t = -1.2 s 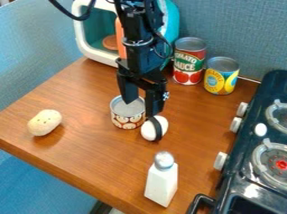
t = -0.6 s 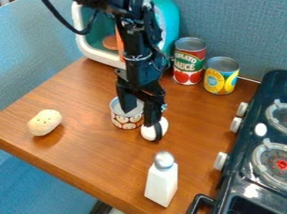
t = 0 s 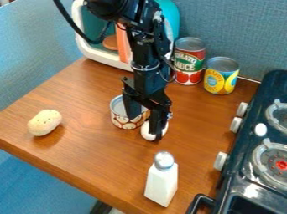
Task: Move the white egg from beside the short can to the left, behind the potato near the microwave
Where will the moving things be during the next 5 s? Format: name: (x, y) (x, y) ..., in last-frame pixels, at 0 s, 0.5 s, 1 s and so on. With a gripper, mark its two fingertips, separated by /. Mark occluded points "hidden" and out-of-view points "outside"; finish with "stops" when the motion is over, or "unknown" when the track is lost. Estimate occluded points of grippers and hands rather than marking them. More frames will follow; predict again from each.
white egg with black band: (155, 128) (155, 128) (162, 126) (147, 123) (132, 119) (114, 114) (88, 100) (77, 92) (78, 90) (78, 89) (75, 91)
black robot gripper: (133, 119)/(156, 134) (140, 125)/(163, 142) (141, 129)/(165, 147) (128, 128)/(149, 143) (115, 128)/(133, 140) (99, 125)/(115, 134) (73, 112)/(90, 118) (64, 105)/(80, 109) (65, 101)/(81, 104) (65, 99)/(81, 101) (59, 102)/(81, 105)

